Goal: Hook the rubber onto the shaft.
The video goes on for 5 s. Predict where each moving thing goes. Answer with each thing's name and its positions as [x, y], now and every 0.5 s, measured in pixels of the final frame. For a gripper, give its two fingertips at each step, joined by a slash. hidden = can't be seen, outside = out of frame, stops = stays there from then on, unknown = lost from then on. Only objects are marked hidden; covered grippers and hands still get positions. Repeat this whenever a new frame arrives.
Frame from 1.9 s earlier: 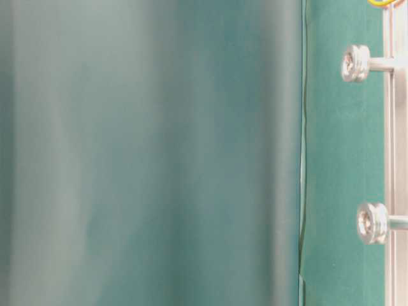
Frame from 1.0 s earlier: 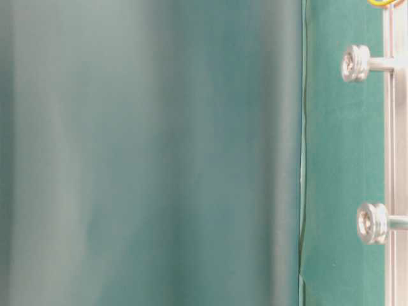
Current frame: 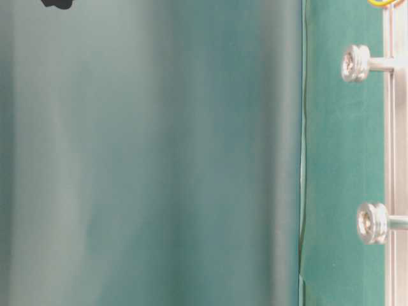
orange rubber band: [385, 2] [385, 2] [385, 2] [385, 2] [385, 2] [385, 2] [385, 2] [385, 2] [384, 1] [384, 1] [329, 1]

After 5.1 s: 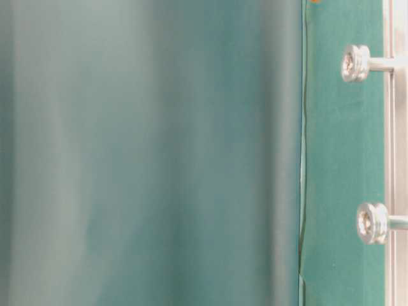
orange rubber band: [315, 1] [304, 1] [301, 13] [297, 25] [294, 37] [293, 58] [303, 59] [315, 59] [316, 59] [320, 58] [329, 55]
black robot gripper: outside outside outside outside outside [280, 21]/[282, 12] [291, 24]/[293, 14] [304, 23]/[305, 14] [307, 24]/[308, 14] [308, 24]/[309, 14] outside

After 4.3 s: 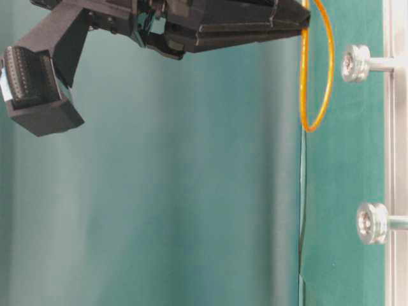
orange rubber band: [317, 60] [326, 56] [335, 52] [344, 48] [345, 45] [346, 45] [348, 45] [350, 46] [350, 55] [342, 89] [339, 110]
black robot gripper: [308, 24]/[309, 14] outside outside outside outside outside outside [354, 31]/[357, 20] [349, 61]/[352, 53] [331, 133]/[335, 124] [325, 173]/[328, 165]

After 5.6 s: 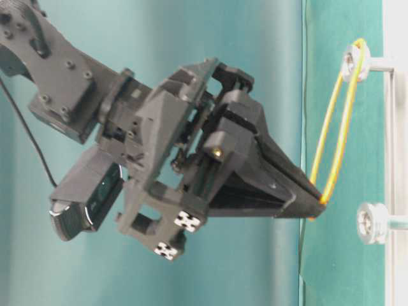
orange rubber band: [337, 129] [338, 132] [339, 135] [340, 138] [342, 140] [346, 142] [356, 145] [360, 147] [363, 150] [368, 149] [371, 147]
black robot gripper: [321, 210]/[324, 203] [323, 218]/[326, 211] [324, 227]/[327, 220] [327, 235]/[329, 228] [331, 240]/[334, 233] [340, 244]/[343, 237] [363, 249]/[365, 242] [372, 254]/[374, 247] [379, 261]/[381, 253] [392, 260]/[394, 252] [397, 236]/[399, 229]

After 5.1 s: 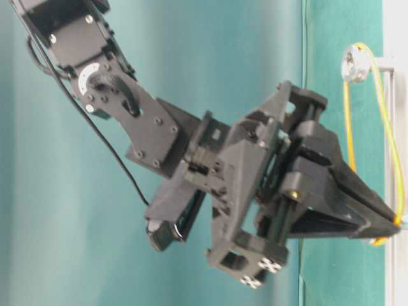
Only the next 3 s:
orange rubber band: [372, 146] [368, 144] [366, 144] stops
black robot gripper: [397, 231]/[399, 224] [390, 206]/[392, 200] [386, 193]/[388, 187] [382, 181]/[384, 174] [383, 185]/[381, 151] [362, 191]/[363, 144] [282, 177]/[294, 134]

